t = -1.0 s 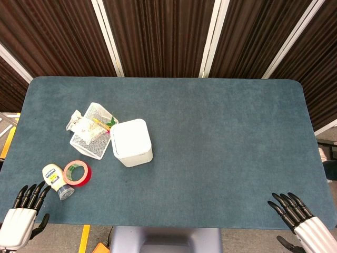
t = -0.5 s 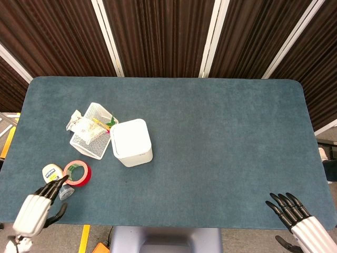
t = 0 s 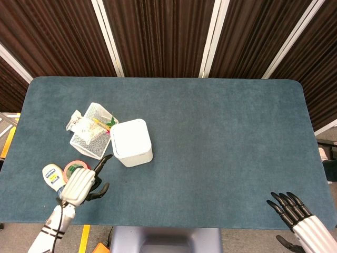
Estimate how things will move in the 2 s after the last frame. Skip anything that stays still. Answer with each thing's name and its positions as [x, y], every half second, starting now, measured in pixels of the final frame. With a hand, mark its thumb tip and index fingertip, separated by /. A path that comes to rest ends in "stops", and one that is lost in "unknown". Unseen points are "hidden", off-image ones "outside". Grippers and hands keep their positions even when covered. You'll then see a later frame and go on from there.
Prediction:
left hand: [108, 184]/[112, 155] [132, 176]/[135, 149] [135, 174]/[138, 147] [132, 176]/[137, 147] [128, 176]/[135, 147]
right hand: [277, 236]/[267, 201] [279, 236]/[270, 200] [281, 237]/[273, 200] stops

